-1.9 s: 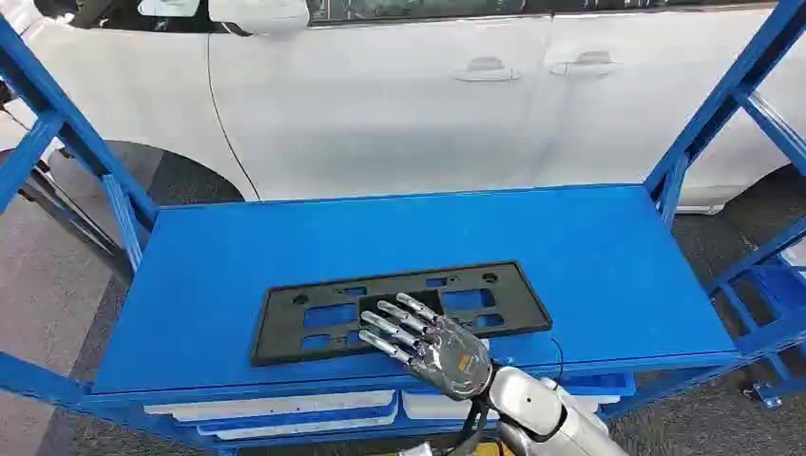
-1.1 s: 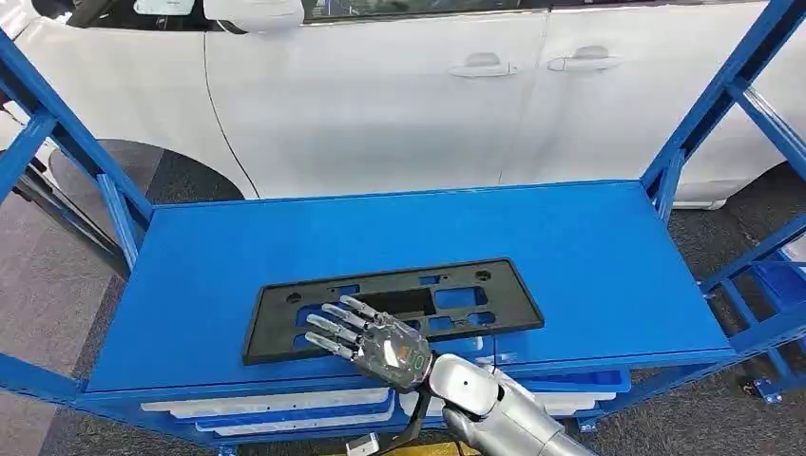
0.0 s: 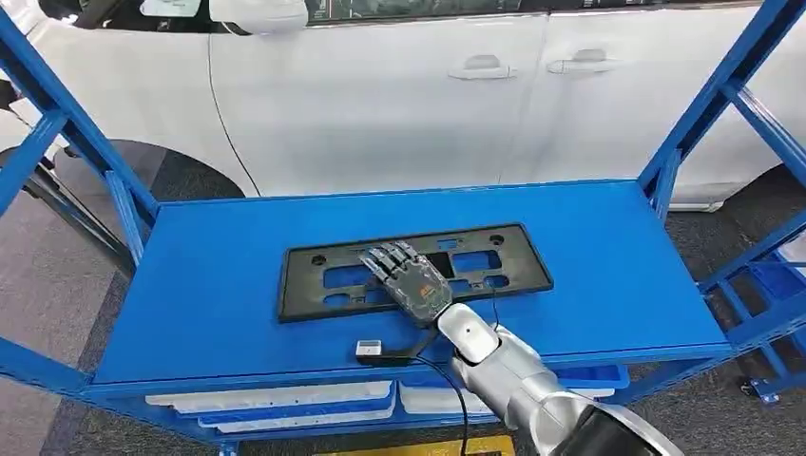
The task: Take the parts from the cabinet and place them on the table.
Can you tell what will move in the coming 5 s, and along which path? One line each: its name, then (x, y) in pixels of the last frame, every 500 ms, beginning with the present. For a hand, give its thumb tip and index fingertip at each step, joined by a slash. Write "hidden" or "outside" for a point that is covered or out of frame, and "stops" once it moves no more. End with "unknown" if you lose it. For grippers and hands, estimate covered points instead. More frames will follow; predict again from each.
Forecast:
black license plate holder: (414, 271) (437, 256) (429, 219) (432, 195) (485, 223) (515, 240) (517, 235) (508, 248) (506, 266) stops
right robot hand: (380, 295)/(360, 257) (418, 285)/(409, 261) (422, 260)/(423, 226) (440, 247)/(446, 205) (512, 283)/(507, 234) (554, 304)/(543, 252) (555, 295)/(546, 246) (546, 306)/(539, 257) (543, 324)/(534, 274) (548, 325)/(539, 275) (550, 324)/(541, 274)

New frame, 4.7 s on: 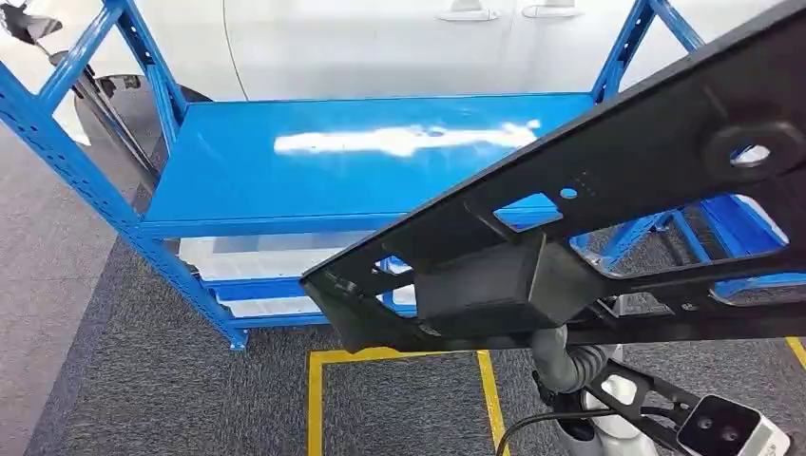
black license plate holder: (511, 262) (511, 265) (511, 269) (511, 272) (516, 266) (531, 283) (521, 312) (500, 320) (480, 317) (466, 292) (475, 250)
right robot hand: (549, 322)/(540, 272) (551, 326)/(542, 275) (553, 329)/(544, 277) (555, 333)/(545, 280) (558, 333)/(549, 278) (554, 358)/(570, 308) (535, 397)/(570, 347) (514, 402)/(546, 350) (492, 392)/(515, 338) (484, 358)/(496, 301) (504, 311)/(508, 254)

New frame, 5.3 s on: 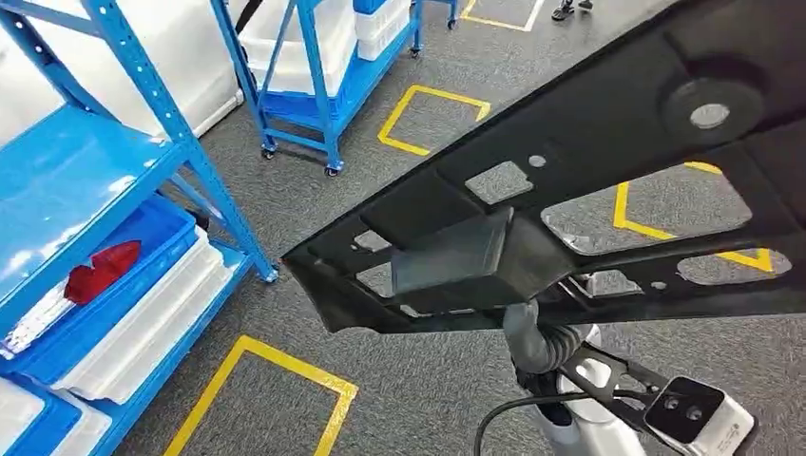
black license plate holder: (491, 239) (486, 246) (479, 242) (471, 238) (484, 230) (501, 238) (493, 270) (481, 275) (484, 254) (483, 245) (482, 255)
right robot hand: (521, 302)/(526, 248) (513, 314)/(523, 254) (506, 307)/(516, 250) (499, 301)/(509, 245) (508, 292)/(520, 237) (527, 301)/(541, 245) (528, 333)/(541, 270) (523, 338)/(536, 271) (524, 311)/(534, 249) (519, 296)/(525, 237) (515, 306)/(519, 248)

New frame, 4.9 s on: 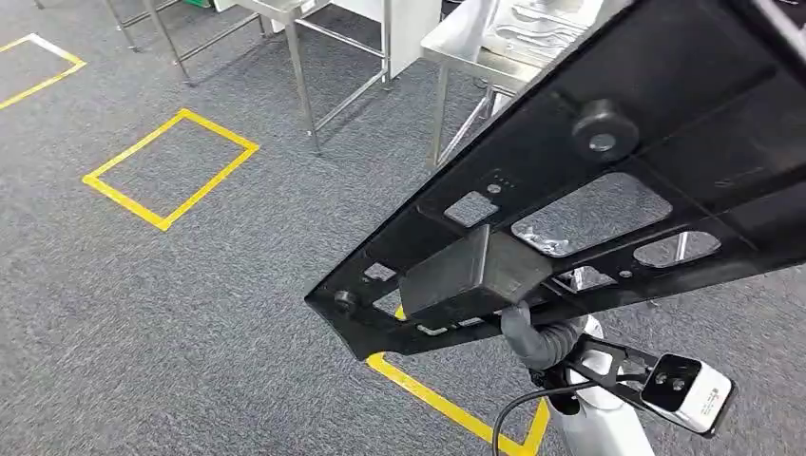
black license plate holder: (481, 256) (486, 253) (487, 250) (487, 248) (484, 249) (484, 247) (484, 246) (482, 249) (476, 248) (471, 245) (469, 243)
right robot hand: (514, 306)/(518, 248) (520, 304)/(525, 246) (521, 300)/(527, 241) (522, 298)/(528, 239) (519, 299)/(524, 241) (518, 299)/(523, 240) (516, 299)/(521, 239) (515, 302)/(520, 243) (509, 301)/(514, 243) (503, 298)/(509, 239) (502, 295)/(507, 236)

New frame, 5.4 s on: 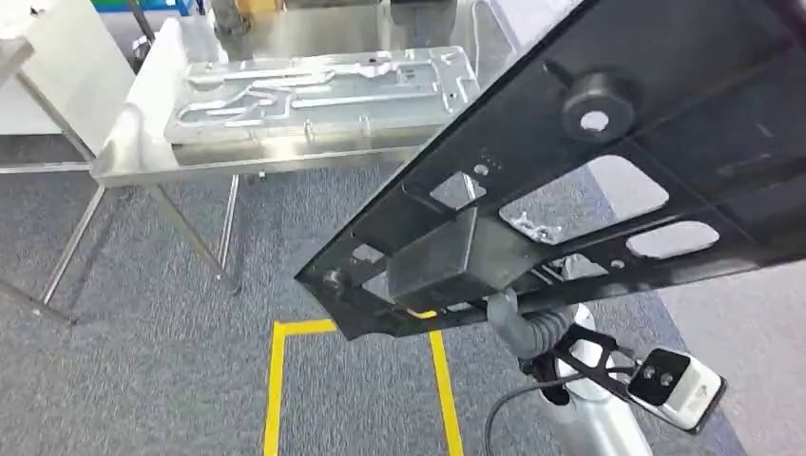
black license plate holder: (469, 241) (477, 239) (493, 243) (504, 249) (507, 247) (508, 241) (510, 234) (509, 169) (507, 89) (464, 129) (411, 199)
right robot hand: (501, 293)/(506, 234) (509, 292)/(515, 233) (525, 298)/(534, 240) (538, 305)/(547, 247) (541, 302)/(550, 247) (541, 294)/(552, 242) (541, 286)/(554, 238) (525, 217)/(531, 170) (505, 133)/(502, 86) (455, 164)/(447, 125) (396, 223)/(386, 194)

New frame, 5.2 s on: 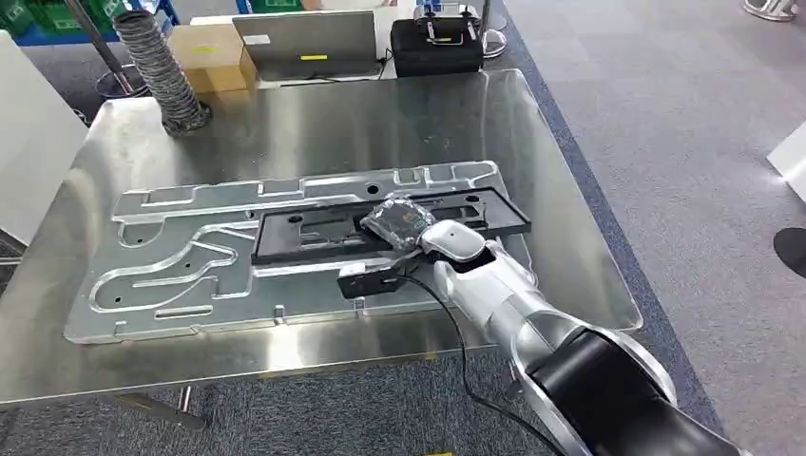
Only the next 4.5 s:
black license plate holder: (390, 227) (386, 227) (378, 227) (399, 227) (394, 228) (398, 208) (391, 180) (397, 154) (373, 126) (382, 101)
right robot hand: (373, 247)/(361, 222) (364, 253)/(353, 212) (344, 260)/(334, 186) (353, 227)/(345, 129) (584, 285)/(656, 190) (631, 340)/(710, 268) (623, 360)/(690, 302) outside outside outside

